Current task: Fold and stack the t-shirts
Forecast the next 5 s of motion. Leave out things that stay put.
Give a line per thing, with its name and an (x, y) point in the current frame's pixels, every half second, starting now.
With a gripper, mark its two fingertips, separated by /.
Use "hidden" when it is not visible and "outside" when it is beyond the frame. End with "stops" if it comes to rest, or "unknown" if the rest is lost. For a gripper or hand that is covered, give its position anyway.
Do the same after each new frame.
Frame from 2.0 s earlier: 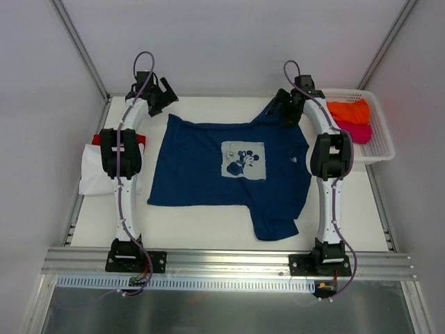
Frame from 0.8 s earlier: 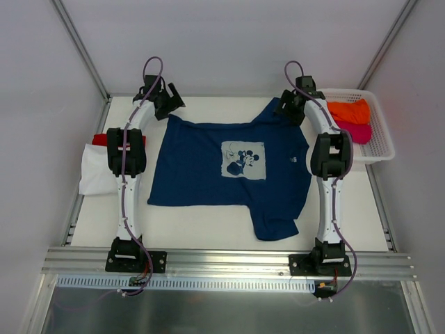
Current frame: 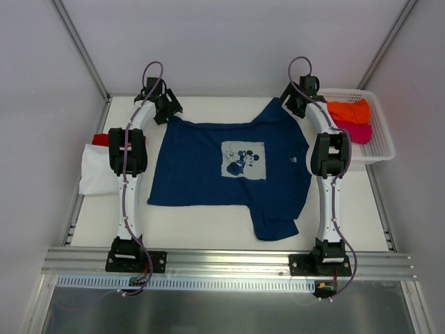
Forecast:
navy blue t-shirt with cartoon print: (235, 168) (235, 168) (235, 168) (235, 168) (235, 168) (235, 168) (234, 172) (234, 176) (234, 179) stops
robot's left gripper: (169, 121)/(182, 112) (170, 122)/(182, 113) (171, 122)/(181, 114) (176, 120)/(177, 119) (172, 121)/(173, 120) (166, 121)/(167, 120) (164, 122)/(165, 122) (163, 123)/(164, 122) (166, 133)/(168, 132) (159, 145)/(181, 139) (164, 130)/(184, 125)
robot's right gripper: (280, 103)/(294, 112) (279, 97)/(288, 107) (271, 101)/(275, 106) (272, 107)/(273, 107) (279, 106)/(279, 106) (285, 101)/(285, 101) (283, 109)/(283, 109) (286, 128)/(287, 128) (289, 150)/(289, 150) (277, 153)/(301, 156) (283, 146)/(285, 147)

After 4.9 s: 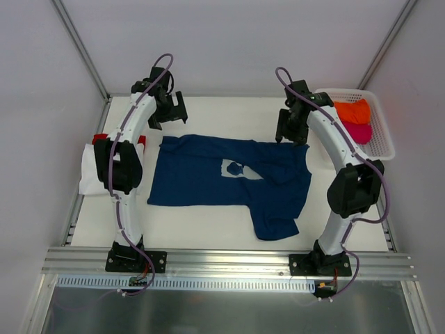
robot's left gripper: (162, 129)/(185, 122) (176, 137)/(177, 137) (177, 145)/(177, 144) (175, 145)/(175, 145) (170, 144)/(170, 144) (158, 144)/(159, 144) (160, 132)/(160, 131) (176, 133)/(199, 128) (173, 147)/(197, 142) (176, 163)/(199, 160) (179, 160)/(201, 158)
robot's right gripper: (280, 144)/(292, 146) (278, 151)/(278, 151) (278, 152)/(278, 152) (275, 157)/(275, 157) (278, 165)/(278, 165) (279, 166)/(279, 166) (278, 157)/(280, 157) (256, 161)/(272, 164) (259, 171)/(276, 173) (268, 179)/(285, 180) (274, 181)/(277, 181)

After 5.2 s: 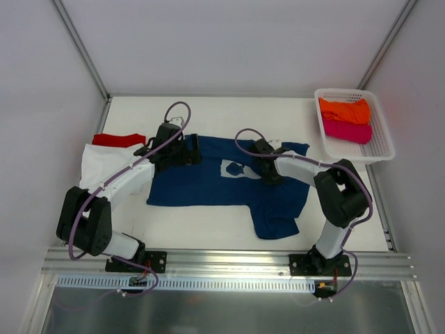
robot's left gripper: (179, 160)/(201, 158) (182, 163)/(204, 161) (178, 163)/(201, 161) (169, 160)/(192, 157) (163, 158)/(185, 154) (165, 146)/(187, 143) (162, 148)/(184, 145) (159, 146)/(179, 142) (166, 146)/(174, 145) (168, 152)/(169, 152) (162, 159)/(167, 158)
robot's right gripper: (274, 182)/(277, 182) (276, 183)/(279, 183) (257, 178)/(267, 177) (218, 174)/(232, 173) (227, 183)/(241, 182) (233, 188)/(247, 186) (234, 191)/(249, 190) (239, 195)/(248, 194) (239, 196)/(248, 195) (239, 198)/(248, 197) (236, 197)/(245, 196)

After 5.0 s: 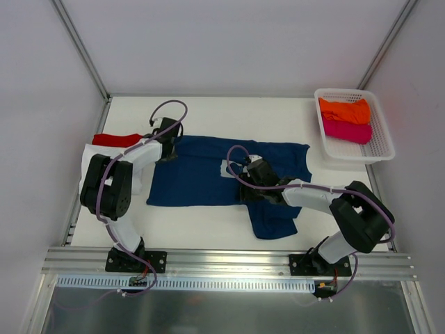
robot's left gripper: (161, 159)/(168, 157) (154, 149)/(174, 145) (158, 144)/(170, 141) (158, 148)/(171, 146) (165, 145)/(166, 145) (162, 159)/(163, 159) (164, 155)/(164, 154) (163, 156)/(163, 156) (155, 162)/(173, 158) (163, 156)/(187, 152) (164, 158)/(188, 153)
robot's right gripper: (236, 197)/(245, 196) (237, 198)/(245, 197) (237, 198)/(245, 197) (237, 198)/(246, 198) (238, 199)/(247, 199) (236, 199)/(245, 198) (236, 199)/(245, 198) (236, 199)/(244, 198) (234, 199)/(245, 198) (250, 184)/(264, 183) (262, 188)/(275, 188)

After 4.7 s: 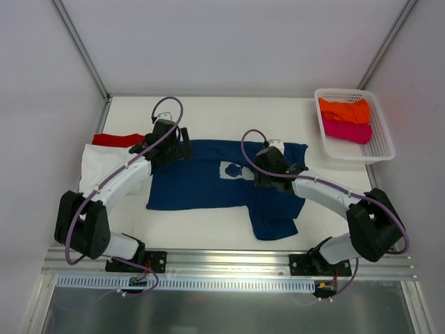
robot's left gripper: (166, 156)/(189, 151) (164, 158)/(188, 153) (165, 159)/(188, 155) (164, 161)/(188, 157) (164, 161)/(188, 158) (165, 163)/(189, 160) (166, 165)/(190, 162) (168, 165)/(191, 163) (170, 162)/(192, 160) (177, 143)/(178, 143) (172, 152)/(172, 152)
robot's right gripper: (258, 180)/(273, 180) (265, 188)/(273, 187) (268, 180)/(278, 180) (270, 183)/(275, 183) (272, 181)/(272, 181) (273, 175)/(274, 175) (267, 175)/(279, 174) (269, 181)/(283, 179) (272, 175)/(281, 174) (290, 151)/(290, 151) (289, 152)/(289, 152)

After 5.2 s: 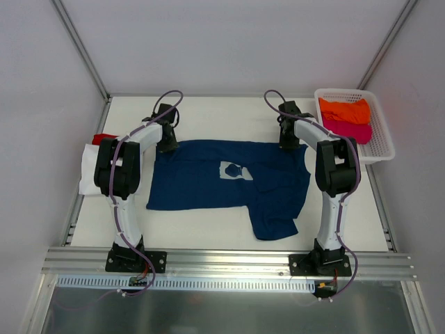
navy blue t-shirt with cartoon print: (233, 182) (233, 177) (236, 170) stops
robot's left gripper: (170, 152)/(171, 152) (168, 145)/(169, 144) (167, 134)/(168, 133) (150, 116)/(174, 109) (152, 173)/(176, 168) (148, 191)/(172, 185) (153, 192)/(177, 187) (154, 192)/(178, 187) stops
robot's right gripper: (288, 151)/(288, 151) (285, 144)/(286, 144) (287, 135)/(287, 135) (291, 121)/(294, 122) (279, 174)/(290, 175) (280, 202)/(292, 202) (289, 207)/(303, 207) (293, 201)/(308, 202) (288, 201)/(303, 202) (289, 201)/(305, 203) (293, 200)/(293, 200)

